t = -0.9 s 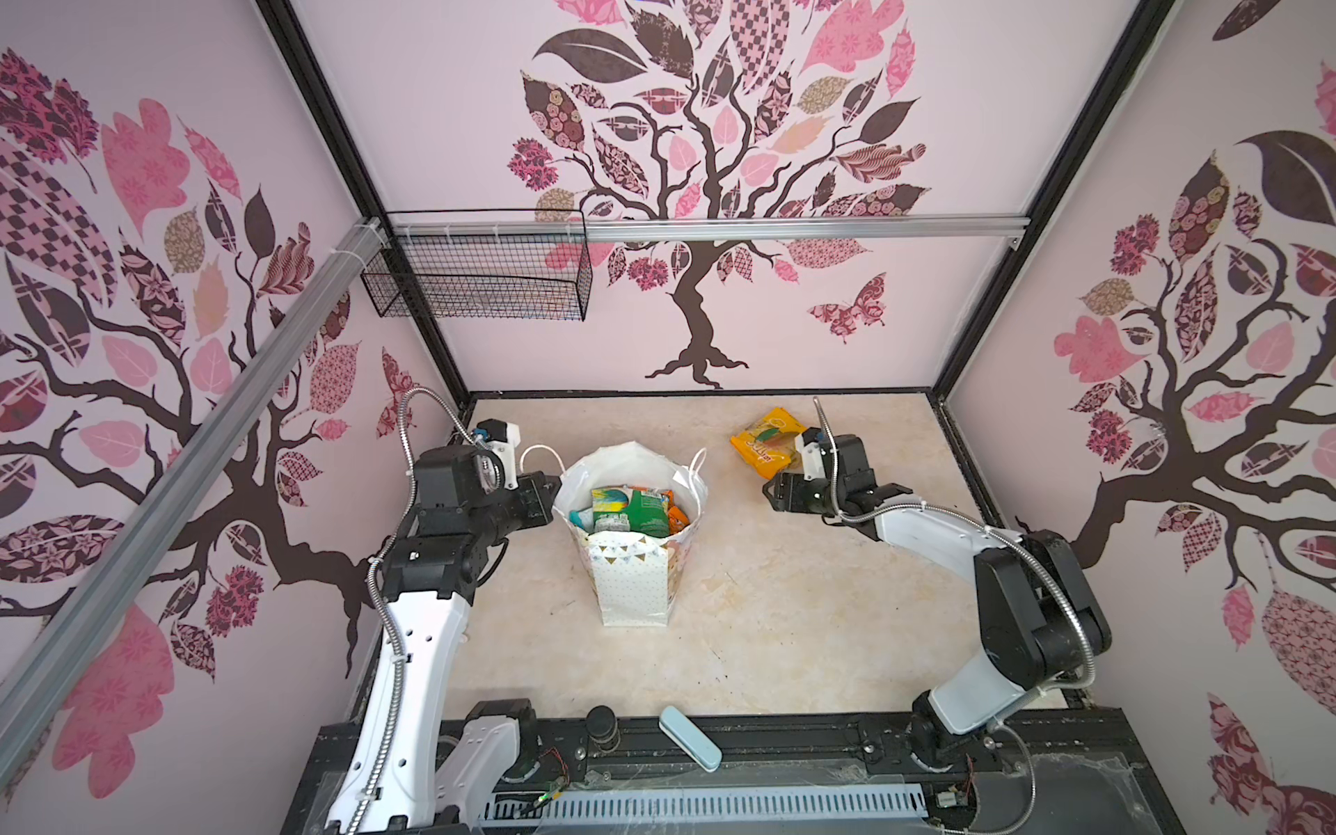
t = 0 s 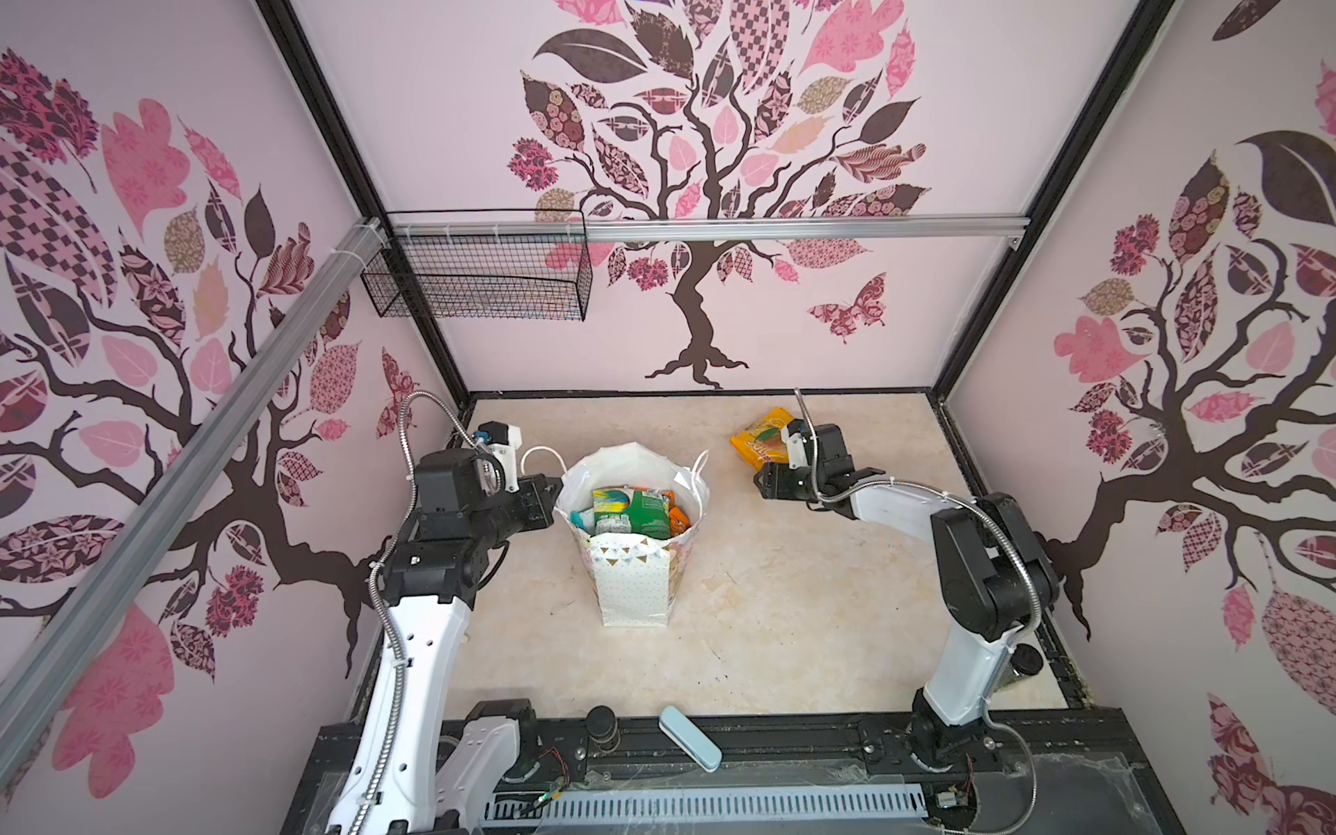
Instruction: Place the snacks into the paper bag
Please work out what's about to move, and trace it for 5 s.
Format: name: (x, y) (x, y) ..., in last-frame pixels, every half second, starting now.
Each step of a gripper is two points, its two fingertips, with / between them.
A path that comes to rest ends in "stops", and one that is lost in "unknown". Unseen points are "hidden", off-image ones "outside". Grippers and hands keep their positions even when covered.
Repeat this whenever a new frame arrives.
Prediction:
yellow snack pouch: (766, 443) (764, 441) (762, 437) (762, 436) (774, 444) (796, 450) (804, 433) (784, 406) (752, 398) (689, 426) (648, 449)
right gripper: (754, 484)/(758, 468) (752, 479)/(758, 462) (751, 473)/(760, 452) (753, 470)/(760, 451) (760, 465)/(766, 446) (777, 449)/(780, 433) (790, 430)/(790, 412) (776, 408)/(769, 385) (751, 400)/(735, 371) (677, 425)/(662, 401) (630, 449)/(616, 428)

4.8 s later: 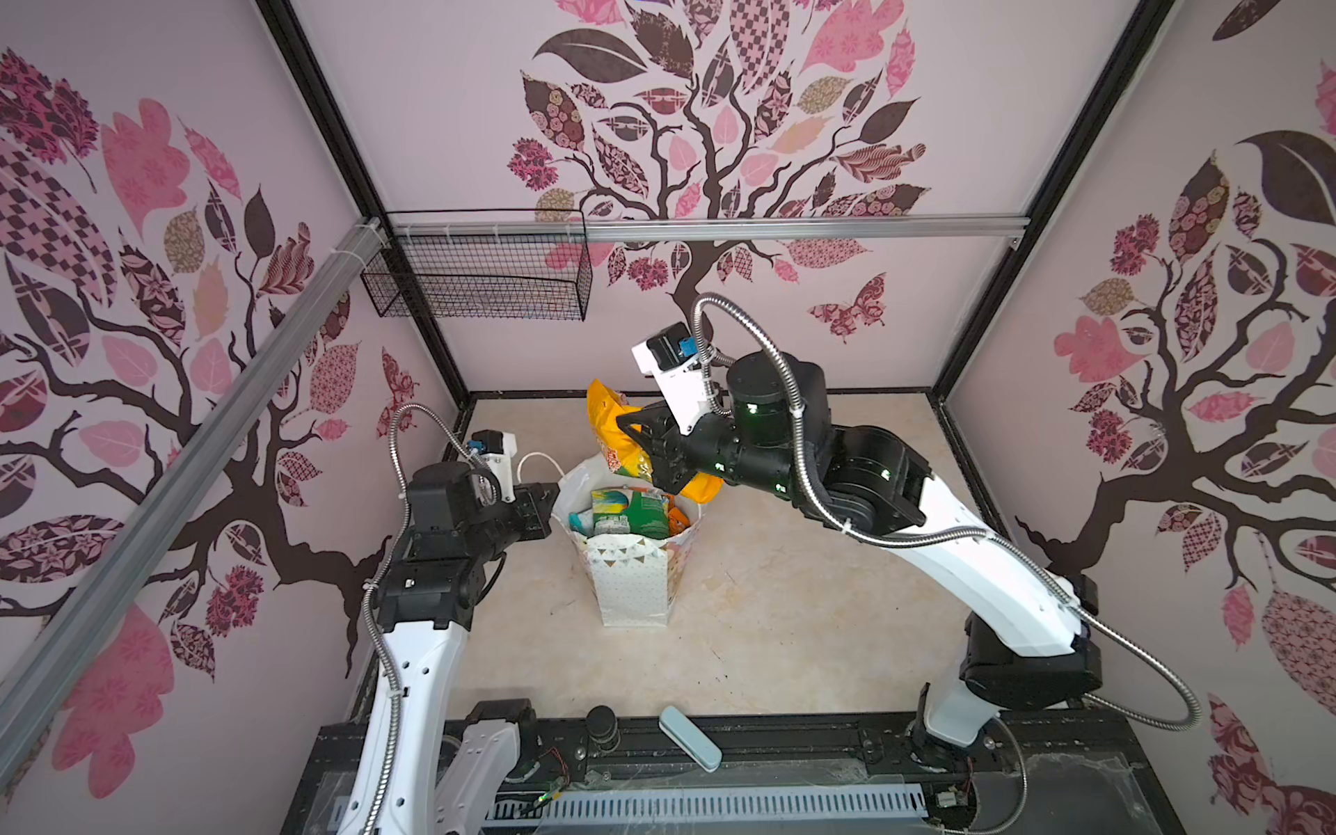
yellow snack pouch: (651, 443) (644, 458) (636, 473) (628, 488) (636, 493) (644, 498) (645, 499) (645, 499) (650, 496) stops
left gripper: (560, 488)/(557, 497) (559, 488)/(557, 498) (558, 488)/(556, 498) (557, 488)/(555, 499) (561, 458)/(554, 482) (606, 454)/(595, 485) (639, 465)/(628, 495) (649, 472)/(639, 503) (657, 486)/(648, 514) (653, 468)/(647, 502) (564, 471)/(576, 502)
right gripper: (632, 440)/(618, 420) (626, 463)/(612, 442) (619, 485)/(607, 464) (612, 507)/(601, 486) (681, 470)/(697, 447) (707, 481)/(730, 466) (693, 494)/(706, 486) (695, 482)/(708, 474) (706, 473)/(715, 464) (725, 460)/(740, 449) (818, 466)/(834, 437)

